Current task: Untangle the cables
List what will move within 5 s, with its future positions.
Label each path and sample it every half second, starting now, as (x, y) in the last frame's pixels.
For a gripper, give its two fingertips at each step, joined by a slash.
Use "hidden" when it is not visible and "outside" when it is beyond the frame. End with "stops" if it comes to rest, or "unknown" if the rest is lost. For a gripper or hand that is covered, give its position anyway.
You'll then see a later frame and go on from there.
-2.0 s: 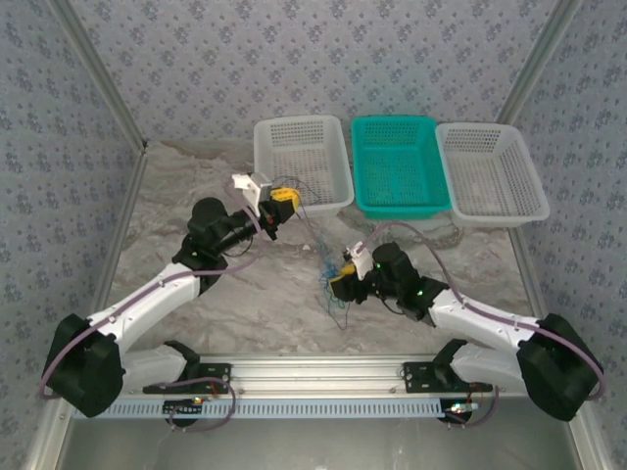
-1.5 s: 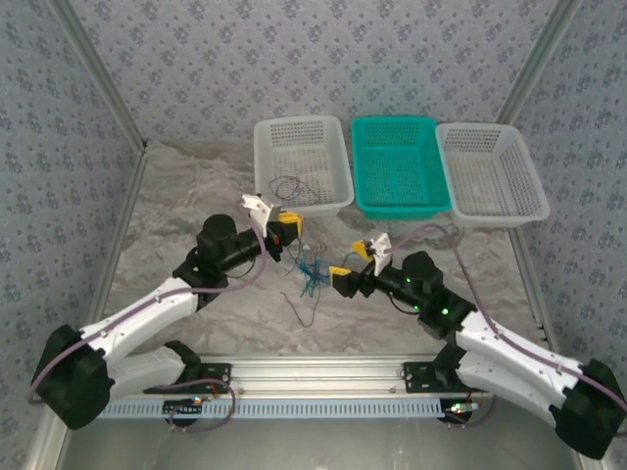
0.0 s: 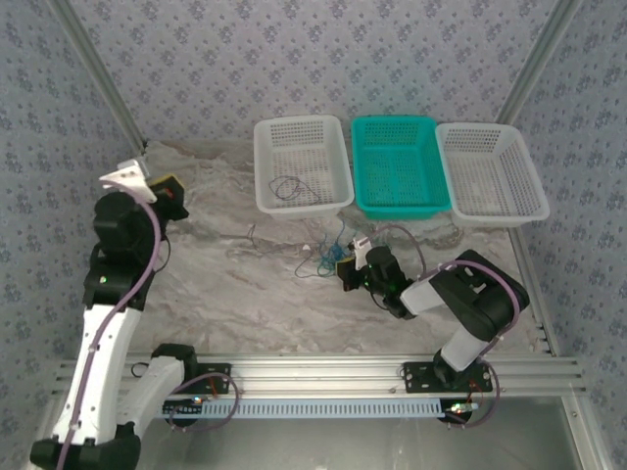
blue cable: (331, 254) (329, 258) (331, 253) (335, 244) (342, 231) (342, 230) (339, 234) (321, 256) (303, 278) (286, 266) (287, 272)
green cable: (332, 259) (327, 266) (331, 260) (336, 250) (342, 237) (341, 237) (339, 239) (323, 262) (308, 284) (289, 270) (288, 276)
thin black cable: (287, 248) (306, 247) (317, 247) (328, 244) (336, 237) (336, 237) (335, 238) (319, 243) (304, 249) (295, 243) (293, 247)
thin black cable: (315, 264) (312, 269) (319, 270) (326, 265) (331, 250) (332, 250) (331, 255) (308, 286) (284, 317) (272, 312) (274, 312)
robot's left gripper: (174, 177)/(175, 177) (269, 224)/(283, 236) (290, 237)/(302, 258) (300, 232)/(312, 253) (277, 249)/(297, 237) (314, 278)/(325, 252) (324, 243)/(324, 242) (304, 213)/(304, 213) (300, 229)/(300, 229) (297, 234)/(297, 234) (297, 236)/(297, 236)
robot's right gripper: (338, 264)/(338, 263) (333, 271)/(333, 271) (337, 263)/(337, 262) (344, 254)/(344, 253) (349, 243)/(349, 243) (348, 241)/(349, 241) (356, 242)/(357, 242) (346, 269)/(362, 266) (317, 270)/(335, 254) (298, 280)/(311, 263) (293, 280)/(303, 259)

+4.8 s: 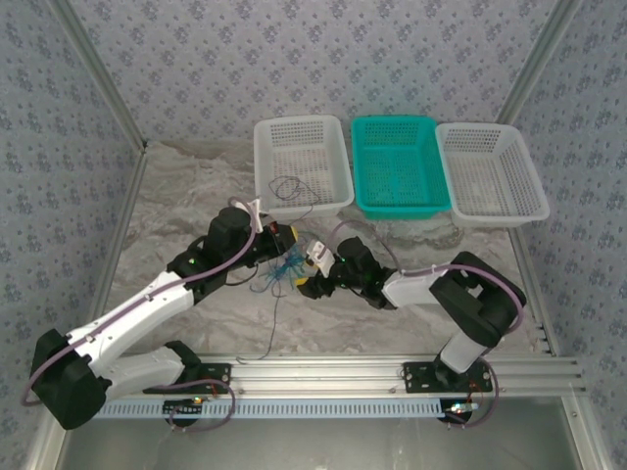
blue cable: (284, 268) (291, 277) (290, 279) (285, 281) (304, 247) (317, 240) (307, 280) (299, 279) (300, 280) (311, 279) (321, 280)
green cable: (287, 271) (290, 284) (294, 288) (292, 287) (312, 257) (324, 249) (319, 288) (313, 289) (315, 291) (320, 289) (327, 291)
thin black cable: (293, 244) (292, 251) (292, 256) (291, 258) (285, 241) (290, 240) (288, 265) (288, 263) (292, 254) (309, 256) (319, 257)
thin black cable: (272, 312) (277, 312) (278, 313) (277, 312) (274, 271) (286, 259) (265, 284) (261, 285) (260, 285) (266, 286) (274, 285)
robot's left gripper: (296, 234)/(296, 234) (294, 239)/(294, 239) (293, 247)/(294, 247) (290, 244)/(291, 244) (225, 231)/(226, 230) (215, 234)/(216, 234) (242, 228)/(242, 228) (265, 230)/(265, 230) (271, 208)/(271, 208) (252, 258)/(268, 251) (277, 278)/(296, 268)
robot's right gripper: (296, 281)/(305, 263) (307, 273)/(321, 251) (306, 263)/(320, 259) (301, 265)/(301, 265) (338, 245)/(339, 245) (364, 245)/(364, 245) (355, 282)/(374, 282) (307, 285)/(322, 266) (281, 268)/(281, 267) (295, 257)/(295, 257) (295, 255)/(295, 255)

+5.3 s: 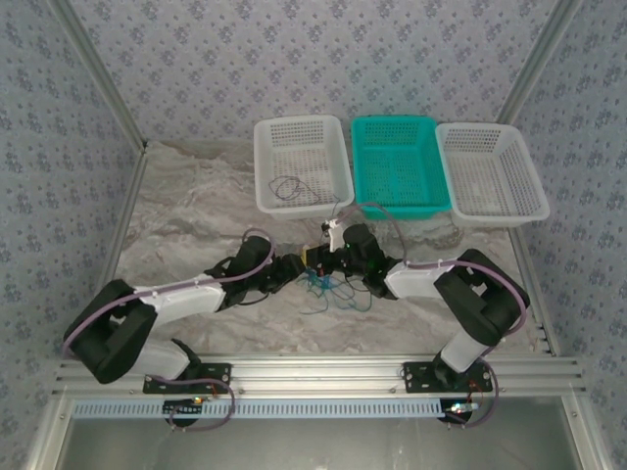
blue cable: (326, 284) (328, 279) (331, 272) (334, 263) (334, 254) (330, 260) (325, 277) (321, 293) (324, 286) (327, 286) (332, 286)
green cable: (333, 294) (338, 293) (344, 285) (349, 278) (355, 268) (357, 273) (356, 290) (354, 307) (348, 318) (347, 329) (345, 325)
thin black cable: (322, 258) (325, 260) (329, 260) (333, 257) (328, 250) (321, 252) (318, 261) (315, 270) (308, 266) (311, 261) (315, 254)
thin black cable: (280, 284) (289, 281) (300, 276) (310, 268) (309, 257) (301, 258) (293, 266) (284, 275) (279, 267) (283, 261) (295, 259)
robot's left gripper: (292, 277)/(304, 267) (292, 270)/(304, 260) (309, 267)/(318, 249) (313, 255)/(313, 255) (275, 234)/(275, 233) (231, 255)/(231, 254) (225, 255)/(225, 255) (234, 244)/(234, 244) (202, 235)/(202, 235) (225, 224)/(225, 224) (262, 227)/(263, 226)
robot's right gripper: (303, 253)/(303, 253) (295, 250)/(295, 250) (304, 236)/(304, 236) (321, 219)/(322, 219) (361, 219)/(361, 219) (381, 263)/(382, 263) (371, 279)/(389, 285) (300, 274)/(319, 261) (314, 282)/(316, 281) (312, 298)/(323, 291) (313, 257)/(335, 241)

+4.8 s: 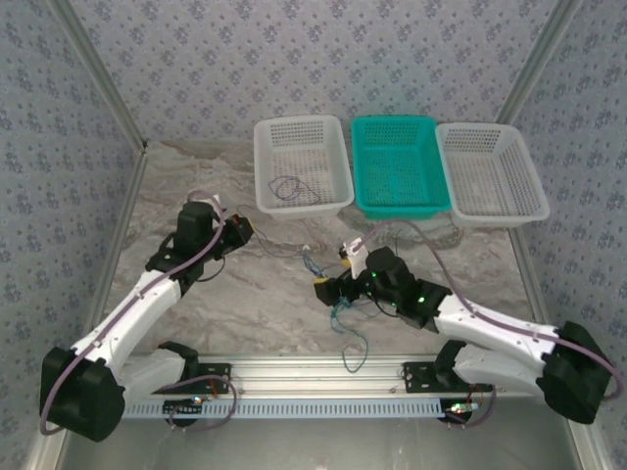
blue cable: (331, 286) (334, 286) (337, 286) (338, 286) (340, 284) (342, 284) (342, 283) (317, 253) (301, 242) (299, 256) (295, 245)
green cable: (346, 327) (343, 322) (340, 316) (339, 314) (341, 315) (344, 316) (345, 315) (324, 279) (320, 258) (334, 263) (322, 260)
thin black cable: (315, 256) (315, 251) (315, 247) (315, 247) (311, 250) (314, 249) (315, 247) (311, 245) (305, 249) (300, 258) (302, 251)
thin black cable: (292, 258) (300, 260) (307, 262) (307, 264) (304, 267) (309, 270) (312, 269) (295, 251) (280, 244) (272, 250) (272, 244)
robot's left gripper: (250, 225)/(251, 225) (271, 224)/(271, 224) (273, 223)/(273, 223) (258, 223)/(261, 222) (243, 252)/(266, 240) (273, 246)/(299, 263) (289, 244)/(300, 259) (263, 220)/(264, 220) (233, 232)/(234, 232) (217, 248)/(218, 247) (249, 233)/(250, 233)
robot's right gripper: (316, 281)/(342, 262) (300, 244)/(311, 234) (282, 238)/(290, 225) (277, 225)/(277, 224) (298, 212)/(298, 212) (294, 211)/(294, 211) (291, 214)/(291, 214) (360, 223)/(360, 223) (396, 252)/(396, 252) (415, 259)/(415, 259) (380, 257)/(380, 257)

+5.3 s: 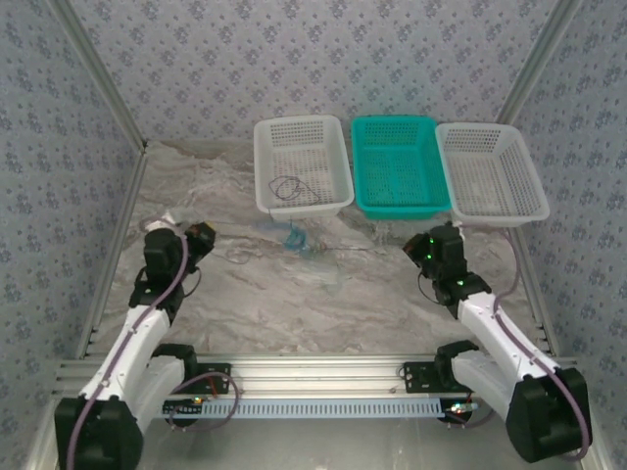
blue cable: (292, 238) (302, 269) (285, 270) (303, 238) (295, 254) (299, 244) (294, 252) (329, 251) (356, 248) (355, 248) (300, 242)
green cable: (315, 258) (329, 277) (298, 270) (291, 232) (274, 267) (273, 258) (282, 266) (318, 260) (348, 255) (346, 255) (289, 251)
thin black cable: (303, 248) (304, 264) (303, 268) (301, 248) (308, 257) (310, 249) (316, 243) (331, 230) (358, 211) (367, 210) (385, 215)
thin black cable: (271, 241) (282, 250) (259, 260) (274, 248) (269, 256) (268, 248) (259, 255) (281, 259) (303, 260) (294, 262) (243, 280)
robot's left gripper: (210, 225)/(210, 225) (198, 255)/(198, 255) (182, 257)/(182, 256) (167, 245)/(167, 244) (152, 249)/(153, 248) (147, 243)/(147, 242) (209, 236)/(211, 234) (202, 241)/(224, 231) (313, 244)/(336, 257) (335, 249)/(339, 251) (265, 244)/(266, 244)
robot's right gripper: (412, 240)/(412, 240) (438, 273)/(438, 273) (455, 278)/(455, 278) (469, 249)/(469, 249) (488, 267)/(488, 267) (500, 248)/(500, 248) (402, 157)/(403, 157) (377, 112)/(377, 112) (361, 121)/(361, 121) (384, 119)/(384, 120) (537, 170)/(537, 170)

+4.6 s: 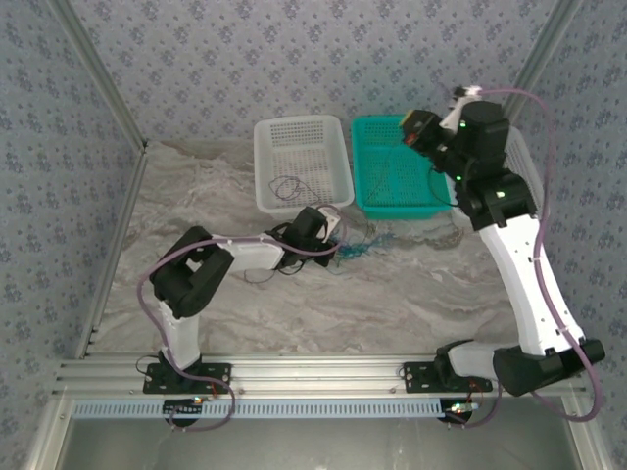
blue cable: (355, 248) (286, 241) (289, 241) (287, 240) (285, 237) (281, 235) (262, 226) (241, 234) (245, 240) (254, 246) (260, 247)
green cable: (346, 255) (275, 251) (276, 250) (274, 249) (272, 245) (269, 242) (252, 238) (230, 249) (234, 254) (245, 259) (251, 260)
thin black cable: (369, 210) (389, 216) (363, 253) (366, 248) (362, 250) (362, 251) (362, 259) (389, 262) (372, 203) (345, 129) (324, 138)
thin black cable: (292, 262) (231, 284) (232, 284) (230, 282) (229, 280) (228, 278) (220, 277) (206, 293) (206, 298) (209, 301) (211, 301)
robot's left gripper: (332, 248)/(332, 248) (258, 248)/(259, 248) (262, 246)/(263, 246) (259, 243)/(260, 243) (257, 240)/(258, 240) (256, 239)/(257, 239) (235, 237)/(236, 237) (208, 247)/(209, 246) (232, 257)/(233, 257) (235, 256)/(236, 256) (240, 257)/(241, 257)
robot's right gripper: (408, 117)/(409, 117) (532, 179)/(532, 180) (404, 240)/(419, 249) (333, 255)/(363, 234) (303, 257)/(314, 235) (297, 244)/(297, 244) (363, 218)/(364, 218) (409, 207)/(409, 207) (389, 54)/(390, 54) outside (311, 99)/(313, 100)

